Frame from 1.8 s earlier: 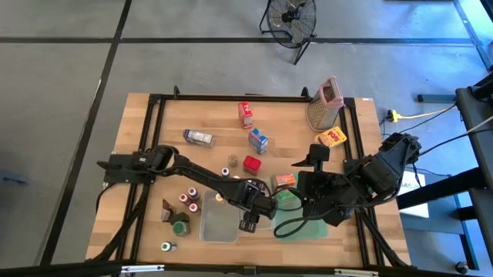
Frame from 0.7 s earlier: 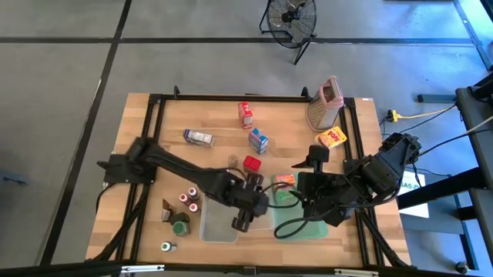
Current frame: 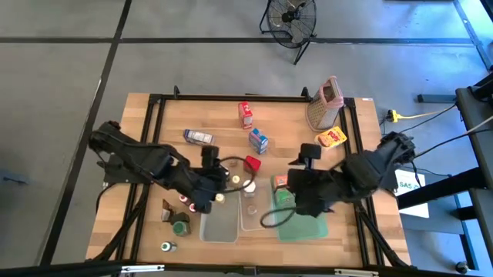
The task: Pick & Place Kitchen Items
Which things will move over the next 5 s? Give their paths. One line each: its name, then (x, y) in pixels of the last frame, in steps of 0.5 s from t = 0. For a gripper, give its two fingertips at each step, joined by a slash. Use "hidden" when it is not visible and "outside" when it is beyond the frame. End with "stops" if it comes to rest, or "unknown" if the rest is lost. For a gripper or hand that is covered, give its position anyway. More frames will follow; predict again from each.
robot's left gripper: (228, 172)/(226, 187) (208, 157)/(206, 171) (193, 147)/(193, 161) (204, 149)/(202, 168) (213, 153)/(213, 172) (217, 154)/(216, 173) stops
robot's right gripper: (287, 186)/(290, 163) (272, 152)/(280, 129) (261, 134)/(269, 116) (257, 137)/(264, 120) (255, 140)/(262, 124) (255, 141)/(262, 125) (253, 143)/(260, 127) (254, 142)/(260, 129) (257, 137)/(259, 132) (261, 135)/(263, 130) (286, 136)/(287, 131)

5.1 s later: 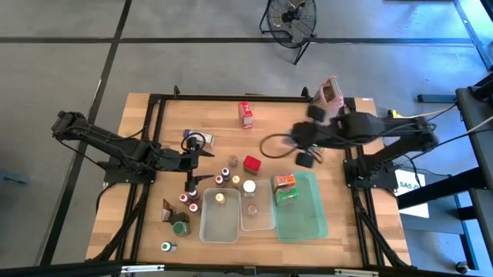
robot's left gripper: (215, 157)/(215, 176) (216, 156)/(216, 175) (216, 156)/(216, 175) (217, 158)/(216, 176) (217, 158)/(216, 177) (217, 158)/(217, 177) (217, 158)/(217, 177) (217, 158)/(217, 177) (218, 158)/(217, 176) (213, 152)/(212, 171) (186, 135)/(188, 152)
robot's right gripper: (295, 138)/(297, 133) (314, 152)/(316, 148) (308, 168)/(309, 163) (306, 178)/(306, 173) (303, 182)/(302, 178) (300, 183)/(299, 178) (299, 183)/(298, 176) (298, 183)/(297, 171) (302, 179)/(301, 166) (301, 177)/(300, 163) (295, 178)/(293, 164)

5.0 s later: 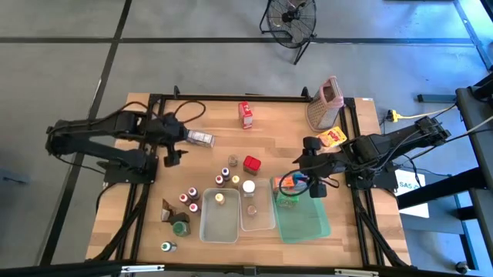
robot's left gripper: (186, 135)/(188, 152) (185, 158)/(183, 176) (180, 179)/(184, 196) (177, 185)/(185, 200) (177, 188)/(184, 203) (177, 188)/(186, 203) (181, 191)/(188, 206) stops
robot's right gripper: (295, 178)/(293, 164) (293, 179)/(291, 164) (290, 180)/(288, 165) (290, 183)/(288, 168) (290, 183)/(287, 168) (289, 183)/(287, 168) (290, 186)/(287, 171) (290, 187)/(287, 172) (286, 189)/(283, 174) stops

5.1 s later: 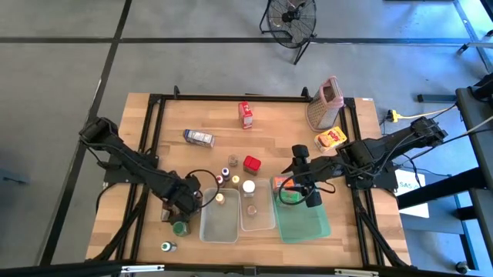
robot's left gripper: (181, 191)/(189, 205) (181, 192)/(187, 205) (182, 195)/(186, 203) (183, 195)/(186, 202) (182, 195)/(186, 201) (171, 187)/(175, 194) (196, 183)/(198, 192) (205, 193)/(205, 202) (210, 194)/(209, 203) stops
robot's right gripper: (286, 189)/(282, 174) (286, 189)/(282, 174) (286, 189)/(282, 174) (286, 189)/(282, 174) (286, 189)/(282, 174) (286, 189)/(282, 174) (286, 190)/(282, 175) (285, 191)/(281, 176) (284, 194)/(280, 179) (287, 201)/(282, 186) (287, 202)/(282, 187)

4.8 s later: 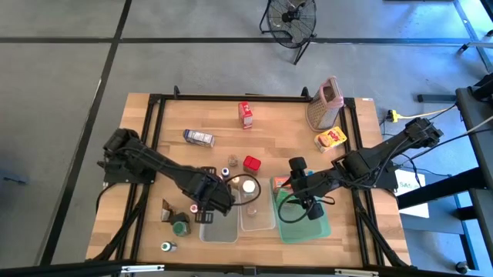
robot's left gripper: (211, 194)/(211, 202) (214, 193)/(214, 201) (219, 198)/(217, 206) (225, 195)/(223, 203) (228, 199)/(226, 206) (231, 199)/(228, 209) (232, 198)/(229, 210) (230, 196)/(228, 209) (220, 209)/(221, 223) (221, 218)/(225, 231) (221, 220)/(227, 231)
robot's right gripper: (287, 202)/(282, 187) (287, 202)/(282, 187) (287, 202)/(282, 187) (287, 202)/(282, 187) (287, 202)/(282, 187) (287, 202)/(282, 187) (287, 202)/(282, 187) (287, 202)/(282, 187) (288, 201)/(283, 187) (293, 205)/(286, 192) (297, 204)/(289, 191)

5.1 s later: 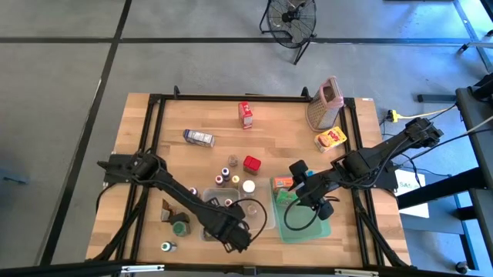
robot's left gripper: (221, 220)/(227, 231) (222, 222)/(227, 234) (224, 224)/(228, 235) (224, 225)/(228, 235) (226, 228)/(228, 232) (227, 229)/(227, 230) (226, 228)/(228, 232) (226, 226)/(228, 233) (227, 228)/(228, 232) (228, 228)/(229, 233) (224, 226)/(228, 235)

